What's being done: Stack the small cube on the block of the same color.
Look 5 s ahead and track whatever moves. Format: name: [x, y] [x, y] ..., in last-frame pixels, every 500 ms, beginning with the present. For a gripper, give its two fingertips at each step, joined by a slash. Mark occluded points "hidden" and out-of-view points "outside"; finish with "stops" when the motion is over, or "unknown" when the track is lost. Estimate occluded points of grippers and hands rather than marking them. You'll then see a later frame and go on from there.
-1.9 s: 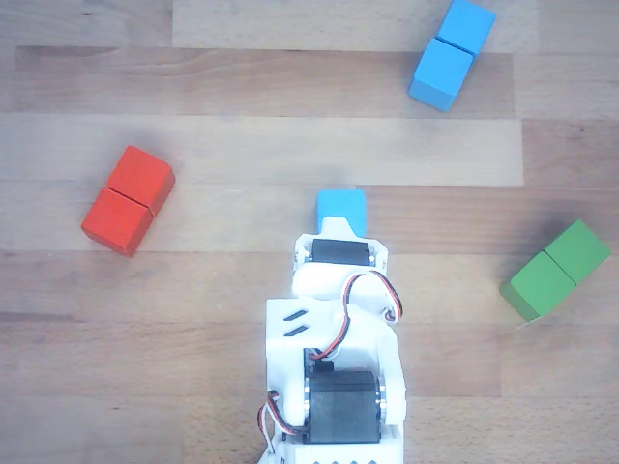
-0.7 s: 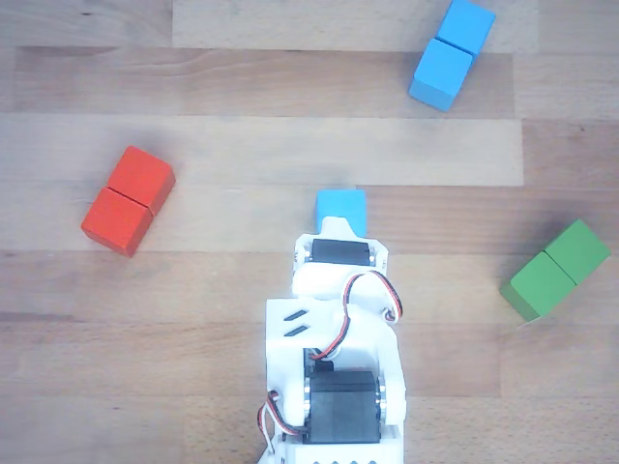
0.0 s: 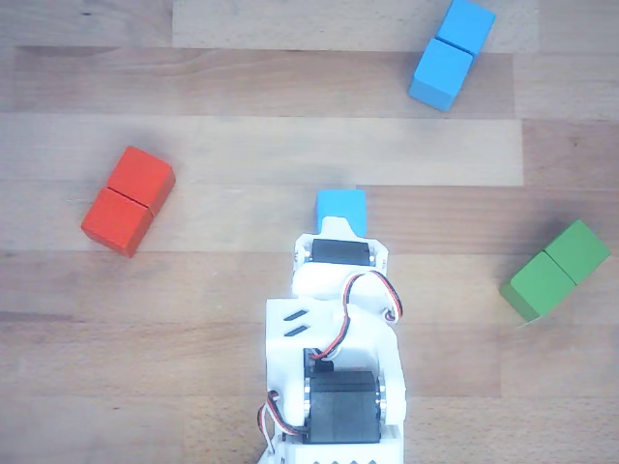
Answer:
white robot gripper: [335, 219]/[336, 230] [335, 219]/[336, 230] [335, 213]/[336, 224] [335, 206]/[336, 218] [336, 199]/[337, 213] [341, 208]/[346, 236] [339, 187]/[349, 242] [338, 183]/[348, 240] [338, 193]/[347, 237] [340, 188]/[348, 227] [355, 124]/[361, 164]

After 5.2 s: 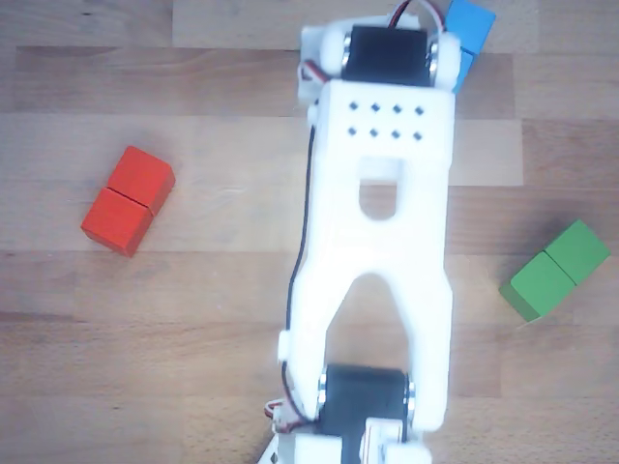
white robot gripper: [364, 84]/[369, 124] [446, 26]/[444, 67] [458, 33]/[454, 73] [458, 28]/[454, 73] [462, 14]/[456, 74] [499, 22]/[486, 83] [579, 49]/[550, 104] [543, 64]/[518, 112] [463, 112]/[448, 146] [383, 160]/[379, 181] [336, 193]/[338, 204]

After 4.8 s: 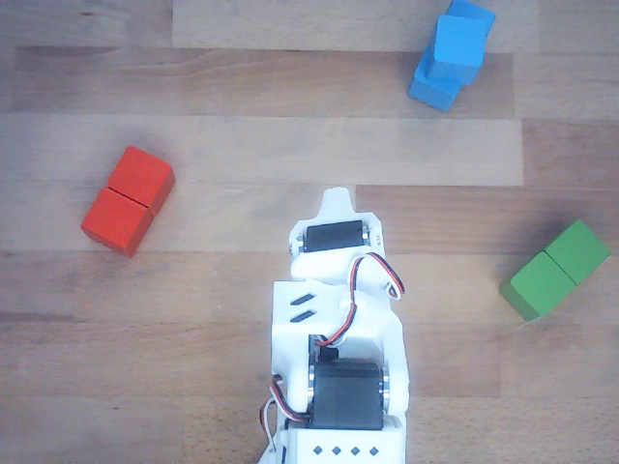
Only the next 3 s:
white robot gripper: [336, 189]/[338, 201] [336, 198]/[338, 209] [336, 198]/[338, 209] [336, 198]/[338, 209] [336, 198]/[338, 209] [349, 198]/[350, 209] [360, 198]/[359, 210]

